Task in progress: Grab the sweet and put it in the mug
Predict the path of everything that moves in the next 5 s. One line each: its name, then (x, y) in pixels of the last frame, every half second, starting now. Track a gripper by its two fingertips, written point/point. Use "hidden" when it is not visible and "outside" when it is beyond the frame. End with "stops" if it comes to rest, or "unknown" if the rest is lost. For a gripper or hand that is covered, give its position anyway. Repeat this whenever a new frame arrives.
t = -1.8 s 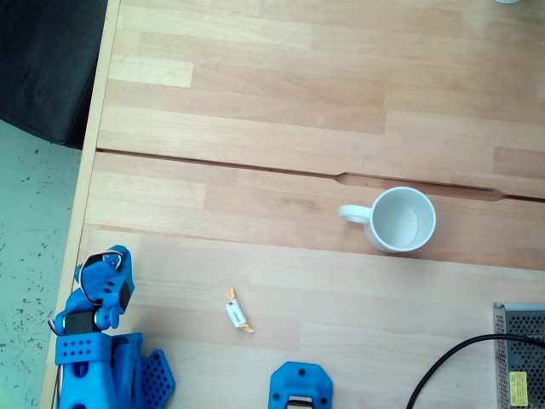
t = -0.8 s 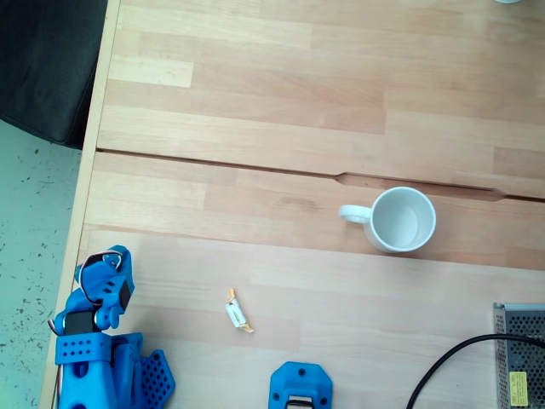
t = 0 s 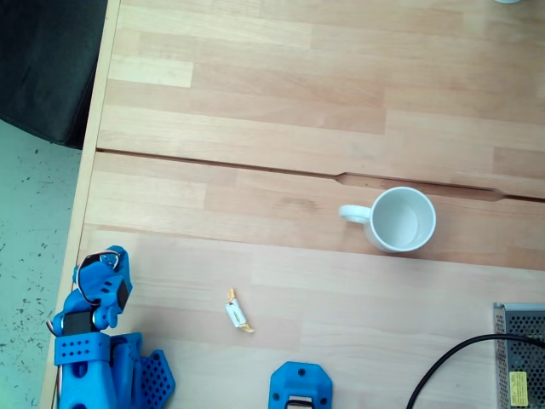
gripper: (123, 248)/(123, 248) (110, 241)/(110, 241) (97, 271)/(97, 271) (162, 290)/(158, 288) (205, 324)/(192, 319) (226, 329)/(213, 324) (236, 311)/(222, 308) (243, 306)/(230, 303) (233, 312)/(221, 309) (237, 314)/(225, 311) (243, 318)/(231, 314)

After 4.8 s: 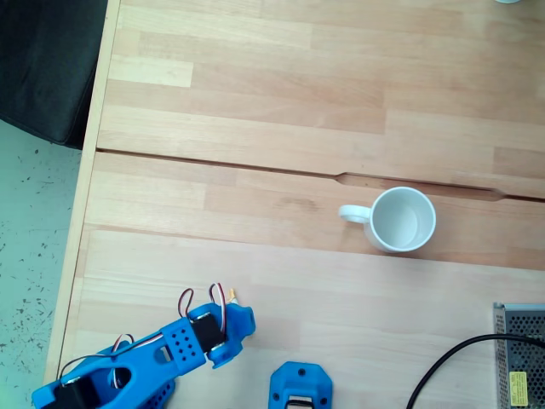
white and gold wrapped sweet: (237, 313) hidden hidden hidden (244, 311) (237, 295) (223, 253) (332, 228) (410, 251) (427, 240) (426, 239)
gripper: (241, 319)/(228, 315) (248, 316)/(235, 312) (243, 310)/(230, 306) (248, 306)/(236, 303) (246, 308)/(238, 306) (228, 315)/(221, 311) (231, 258)/(226, 250) (339, 229)/(338, 220) (414, 251)/(413, 243) (436, 241)/(436, 233) (435, 241)/(435, 233)

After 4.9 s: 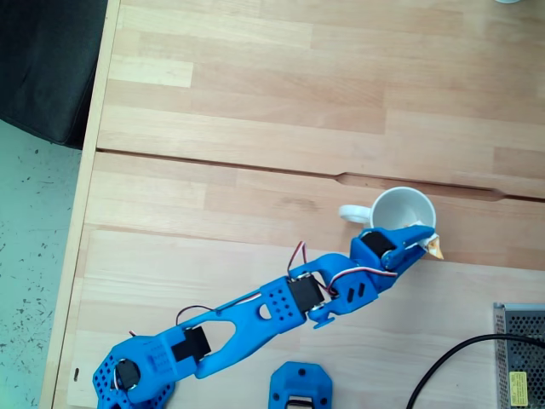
white and gold wrapped sweet: (428, 239) (416, 237) (403, 234) (399, 233) stops
gripper: (435, 240)/(436, 233) (435, 241)/(435, 231) (436, 241)/(435, 227) (411, 249)/(411, 249) (323, 229)/(323, 229) (249, 195)/(249, 194) (219, 186)/(219, 186) (192, 219)/(192, 219) (147, 247)/(147, 247) (136, 272)/(136, 272) (138, 277)/(138, 277)

